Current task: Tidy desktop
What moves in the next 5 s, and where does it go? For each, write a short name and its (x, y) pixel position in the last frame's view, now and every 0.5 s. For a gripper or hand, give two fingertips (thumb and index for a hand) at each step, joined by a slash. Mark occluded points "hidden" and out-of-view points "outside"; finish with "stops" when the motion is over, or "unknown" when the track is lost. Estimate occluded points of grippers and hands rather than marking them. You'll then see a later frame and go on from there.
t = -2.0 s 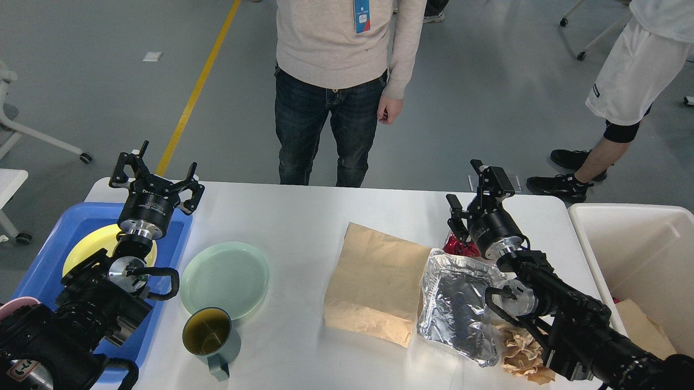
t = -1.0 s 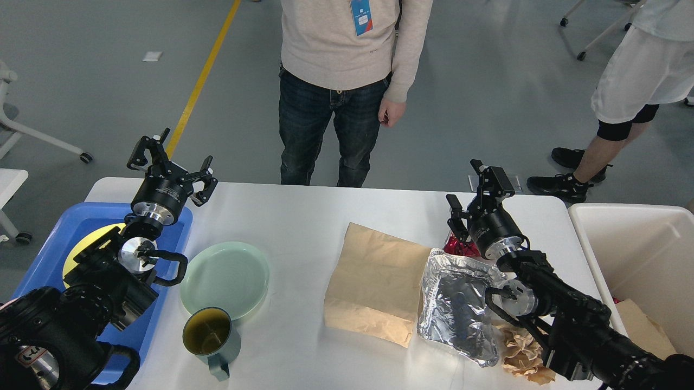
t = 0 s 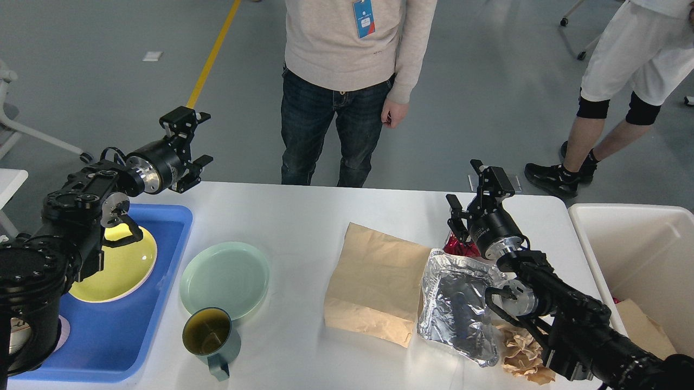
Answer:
dark teal mug: (211, 340) (211, 340) (211, 340) (211, 340) (211, 340) (211, 340) (211, 340) (211, 340) (219, 346) (233, 267) (199, 250)
human hand on the left: outside outside outside outside outside (304, 122)/(303, 129) (300, 118)/(298, 124) (296, 118)/(293, 124) stops
human hand on the right: (383, 121)/(386, 127) (383, 121)/(386, 127) (383, 120)/(386, 126) (385, 117)/(388, 122) (388, 116)/(391, 121) (390, 117)/(393, 121) (395, 113)/(398, 117) (390, 116)/(394, 121) stops
robot's left gripper: (210, 121)/(208, 158) (242, 189)/(208, 205) (217, 246)/(171, 245) (193, 245)/(142, 238) (220, 311)/(174, 299) (212, 331)/(169, 320) (208, 331)/(179, 324) (203, 338)/(189, 335) (198, 338)/(198, 338) (211, 258)/(211, 258) (170, 244)/(170, 244)

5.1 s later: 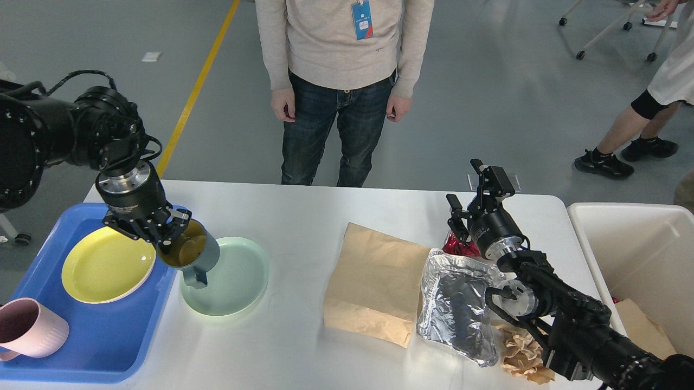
dark teal mug: (190, 250) (121, 294) (98, 318) (96, 323) stops
robot's left gripper: (148, 256)/(148, 256) (81, 305)/(81, 305) (70, 321)/(70, 321) (73, 323)/(71, 323) (82, 325)/(66, 327) (96, 318)/(42, 324) (117, 275)/(62, 279) (207, 227)/(159, 222) (232, 260)/(187, 253) (251, 294)/(210, 299) (232, 291)/(195, 293)

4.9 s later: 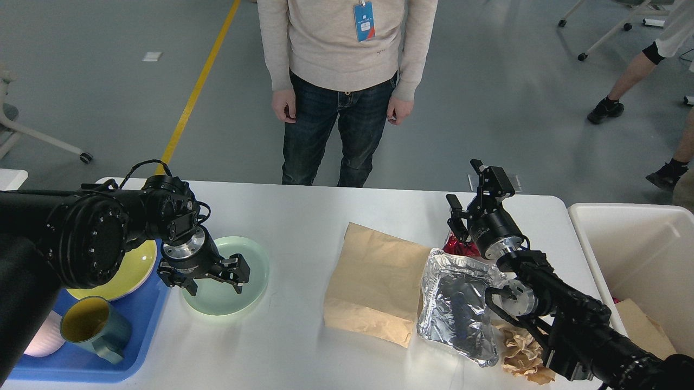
pale green plate: (224, 276) (224, 276) (224, 276) (224, 276) (226, 285) (242, 320) (241, 315) (237, 279) (223, 186) (170, 177) (121, 204)
robot's left gripper: (237, 286)/(199, 287) (213, 299)/(175, 308) (213, 300)/(176, 310) (211, 299)/(180, 308) (202, 312)/(188, 315) (195, 327)/(195, 327) (195, 321)/(195, 321) (190, 283)/(190, 283) (176, 191)/(176, 191) (119, 181)/(119, 181) (54, 208)/(54, 208)

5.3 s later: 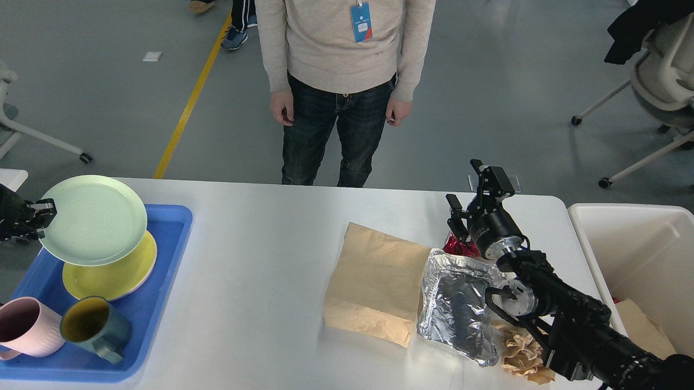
pale green plate: (92, 221) (96, 244) (105, 258) stops
human hand on the left: (292, 119)/(288, 125) (292, 119)/(289, 125) (292, 118)/(289, 124) (287, 117)/(284, 122) (282, 115)/(279, 120) (281, 115)/(278, 121) (291, 115)/(287, 121) (363, 118)/(358, 125) (414, 135)/(407, 143) (402, 154)/(395, 163) (407, 151)/(400, 159)
human hand on the right: (387, 119)/(390, 125) (387, 118)/(390, 124) (387, 118)/(390, 124) (382, 113)/(386, 119) (377, 104)/(380, 110) (384, 99)/(388, 104) (401, 99)/(406, 105) (459, 101)/(463, 106) (488, 107)/(493, 112) (491, 123)/(495, 129) (509, 142)/(514, 148)
robot's left gripper: (34, 229)/(34, 229) (41, 255)/(41, 255) (52, 255)/(33, 262) (82, 234)/(37, 256) (167, 144)/(166, 182) (125, 121)/(159, 152) (116, 103)/(155, 131) (112, 69)/(154, 99) (135, 85)/(173, 115) (180, 98)/(209, 131) (184, 121)/(214, 151)

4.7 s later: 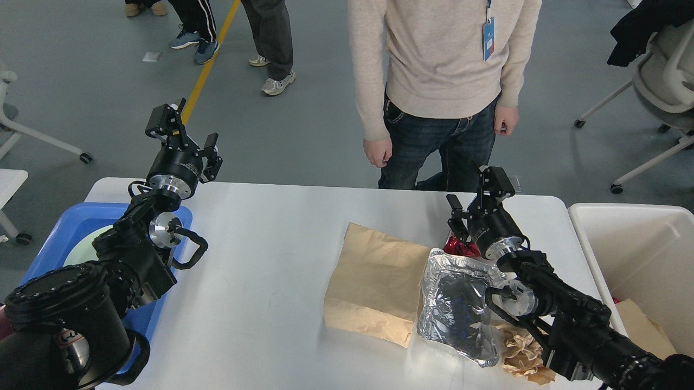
human hand on the left: (390, 158)/(384, 166) (418, 146)/(412, 155) (436, 128)/(429, 136) (410, 134)/(406, 142) (373, 129)/(370, 135) (369, 126)/(364, 131) (380, 131)/(376, 136) (389, 137)/(385, 144) (388, 148)/(382, 156) (400, 155)/(393, 162) (392, 152)/(386, 160)
human hand on the right: (496, 129)/(500, 134) (519, 150)/(525, 157) (544, 169)/(549, 176) (500, 155)/(503, 163) (482, 154)/(486, 164) (472, 151)/(479, 157) (479, 152)/(491, 155) (495, 144)/(503, 150) (492, 127)/(498, 132) (491, 111)/(494, 116) (490, 106)/(492, 110)
robot's left gripper: (183, 106)/(212, 137) (176, 114)/(207, 142) (163, 115)/(198, 140) stops
robot's right gripper: (472, 156)/(450, 189) (472, 156)/(450, 188) (472, 156)/(450, 188) (472, 156)/(450, 188) (472, 156)/(450, 188) (496, 132)/(474, 165) (508, 131)/(487, 164) (513, 114)/(491, 148) (531, 106)/(509, 140) (478, 147)/(506, 165) (499, 188)/(542, 197)

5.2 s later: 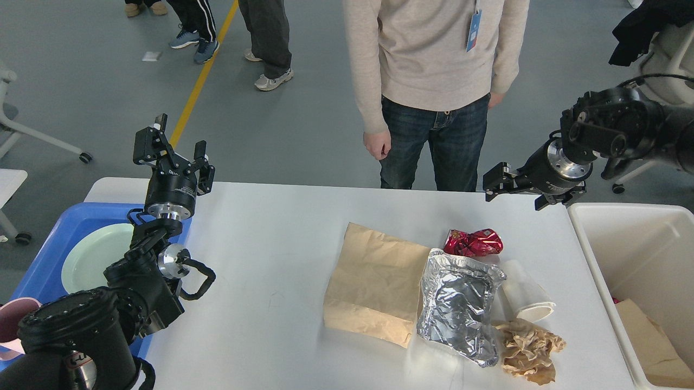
flat brown paper bag: (376, 285) (376, 285) (376, 285) (376, 285) (379, 283) (388, 275) (405, 254) (477, 182) (606, 170) (629, 249) (637, 316)
human hand on the left: (389, 152)/(383, 159) (385, 153)/(378, 160) (380, 153)/(374, 160) (379, 156)/(373, 163) (388, 162)/(381, 170) (387, 158)/(380, 165) (383, 154)/(377, 161) (372, 149)/(365, 157) (375, 148)/(369, 155) stops
human hand on the right: (489, 104)/(491, 108) (487, 112)/(490, 117) (487, 117)/(489, 122) (487, 117)/(489, 122) (487, 113)/(490, 118) (486, 117)/(489, 122) (485, 121)/(488, 126) stops
robot's right gripper: (489, 197)/(534, 205) (471, 183)/(526, 184) (436, 256)/(480, 260) (399, 273)/(438, 283) (404, 295)/(404, 295) (408, 283)/(408, 283) (423, 253)/(423, 253) (514, 165)/(514, 165) (649, 183)/(649, 183) (685, 258)/outside (645, 247)/(689, 275)

